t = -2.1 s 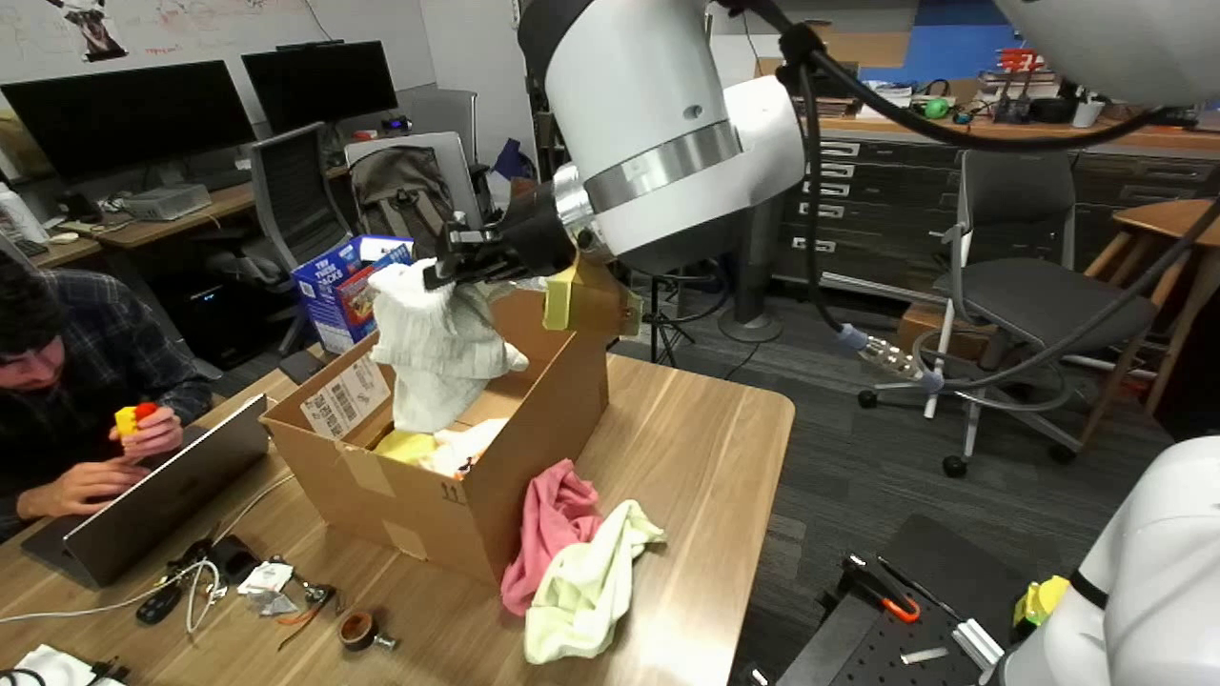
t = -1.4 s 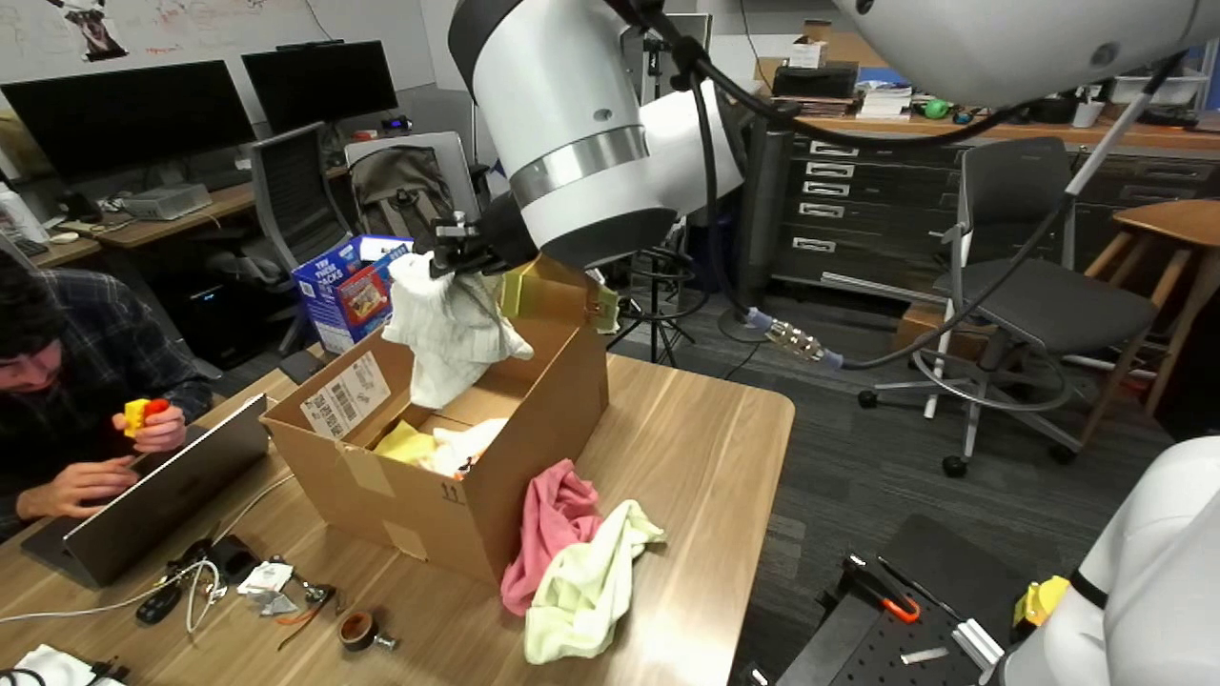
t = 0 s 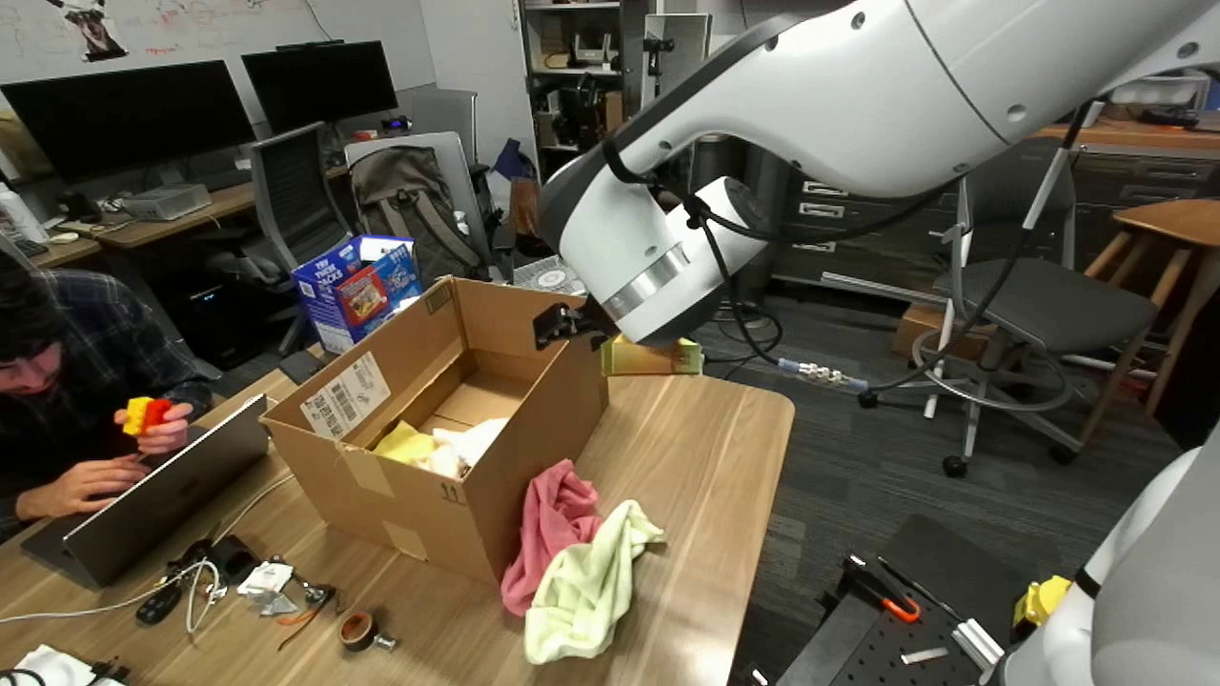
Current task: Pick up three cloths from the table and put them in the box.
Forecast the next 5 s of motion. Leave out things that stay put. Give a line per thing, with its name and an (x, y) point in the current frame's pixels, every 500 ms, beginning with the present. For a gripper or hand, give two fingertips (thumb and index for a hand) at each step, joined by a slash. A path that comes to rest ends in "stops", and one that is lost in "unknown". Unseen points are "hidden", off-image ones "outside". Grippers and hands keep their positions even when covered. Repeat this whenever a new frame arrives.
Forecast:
red and yellow toy: (145, 415) (146, 414) (78, 391) (70, 386) (71, 383) (80, 384) (120, 400) (123, 397) (120, 396) (113, 394) (106, 393)
human hand on the right: (118, 415)/(162, 415) (117, 424)/(162, 409) (91, 375)/(72, 393) (74, 372)/(50, 391) (70, 370)/(50, 390) (73, 372)/(64, 392) (96, 395)/(117, 406) (98, 388)/(106, 405) (96, 389)/(100, 404) (94, 387)/(91, 404) (92, 384)/(82, 404)
gripper: (590, 345)/(539, 344) (648, 360)/(601, 363) (716, 386)/(672, 402) (725, 384)/(683, 412) (728, 418)/(691, 453) (728, 452)/(694, 491) (716, 483)/(687, 525) (696, 510)/(670, 551) (666, 539)/(643, 580) (654, 557)/(634, 599) (646, 573)/(630, 618)

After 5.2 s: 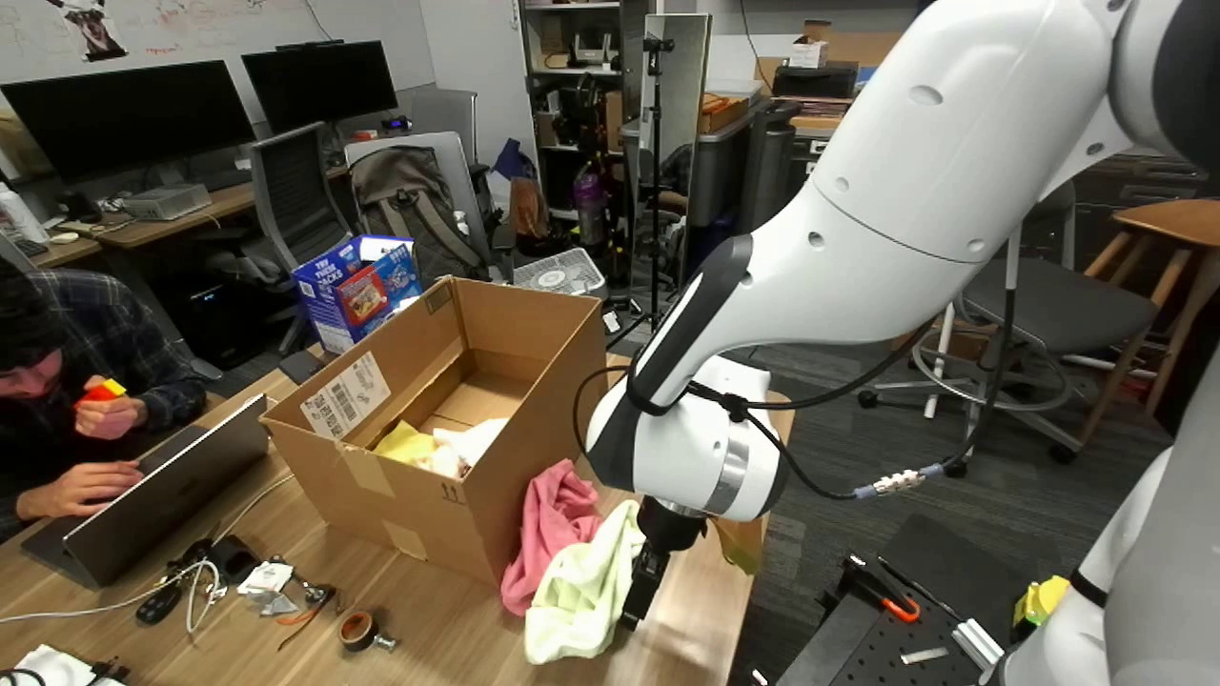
light green cloth: (587, 585) (586, 587) (585, 587) (584, 588) (583, 589) (581, 592) (579, 595) (565, 604) (543, 613) (529, 618) (526, 620)
red and yellow toy: (103, 393) (89, 399) (85, 400) (83, 399) (82, 399) (84, 400) (86, 402) (82, 406) (82, 405) (72, 404) (62, 404)
human hand on the right: (91, 383)/(78, 404) (77, 391)/(69, 409) (67, 397)/(66, 409) (58, 402)/(65, 408) (51, 406)/(66, 408) (60, 403)/(74, 407) (69, 400)/(82, 406) (59, 409)/(87, 406) (59, 414)/(81, 409) (49, 413)/(64, 414) (29, 411)/(50, 414)
gripper: (642, 577)/(627, 624) (625, 567)/(613, 619) (607, 551)/(597, 609) (603, 547)/(593, 608) (610, 549)/(601, 608) (616, 580)/(609, 642) (614, 604)/(610, 669) (599, 619)/(593, 684) (568, 632)/(560, 680) (546, 642)/(544, 650) (526, 628)/(524, 634)

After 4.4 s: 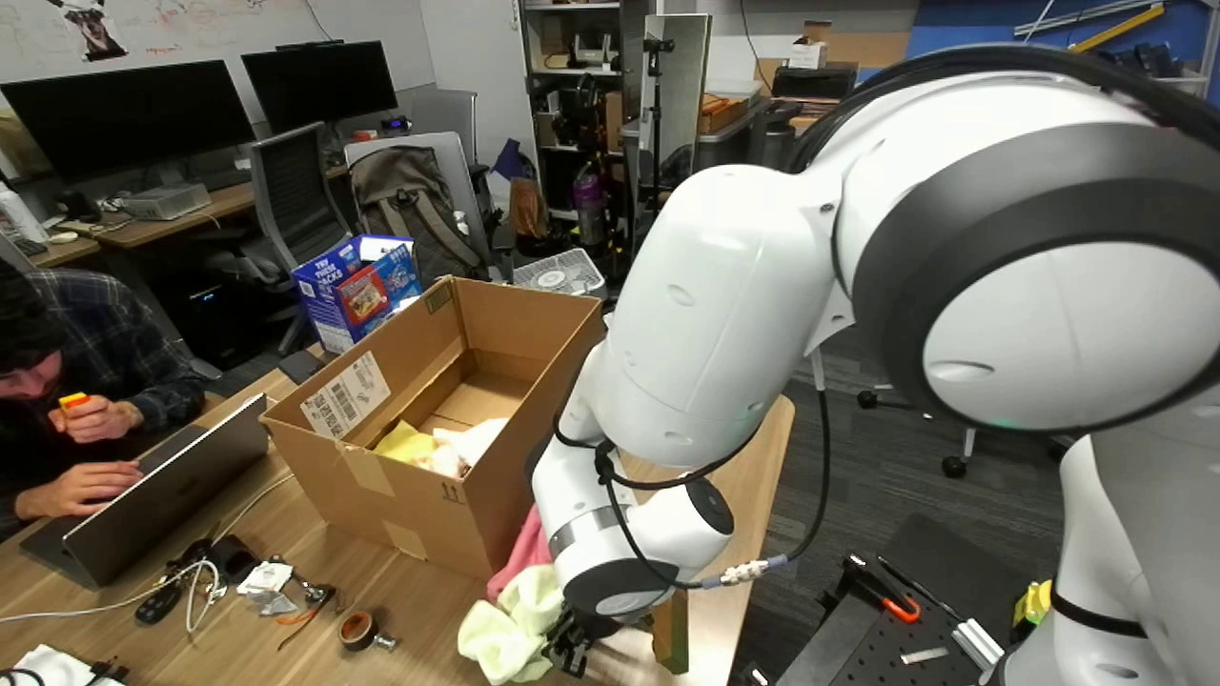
light green cloth: (530, 617) (527, 619) (518, 619) (492, 564) (471, 514) (452, 446) (434, 391) (429, 356) (432, 328) (437, 315) (446, 363)
red and yellow toy: (74, 404) (64, 404) (50, 405) hidden hidden hidden hidden hidden hidden (36, 412) hidden
human hand on the right: (53, 414)/(67, 414) (33, 411)/(52, 414) (15, 408)/(38, 410) (33, 398)/(30, 411) (38, 396)/(29, 414) (34, 396)/(21, 410) (36, 398)/(21, 404) (33, 402)/(28, 403) (25, 408)/(37, 406) (22, 412)/(44, 408) (35, 405)/(45, 409)
gripper: (550, 640)/(546, 656) (532, 633)/(530, 638) (494, 592)/(493, 594) (475, 502)/(474, 503) (467, 418)/(466, 419) (439, 336)/(437, 336) (394, 251)/(392, 251) (377, 191)/(375, 189) (372, 150)/(370, 148) (402, 144)/(399, 143) (432, 187)/(429, 186)

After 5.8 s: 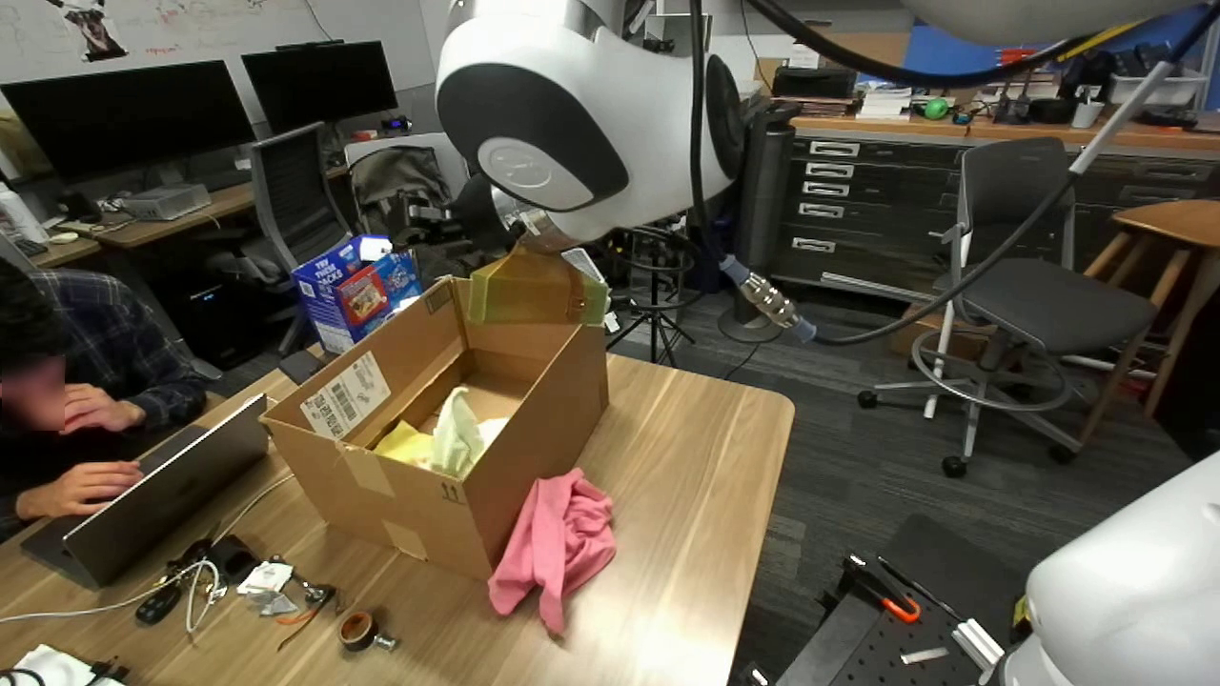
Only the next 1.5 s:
gripper: (447, 247)/(398, 241) (508, 262)/(441, 258) (551, 331)/(488, 331) (656, 276)/(598, 266)

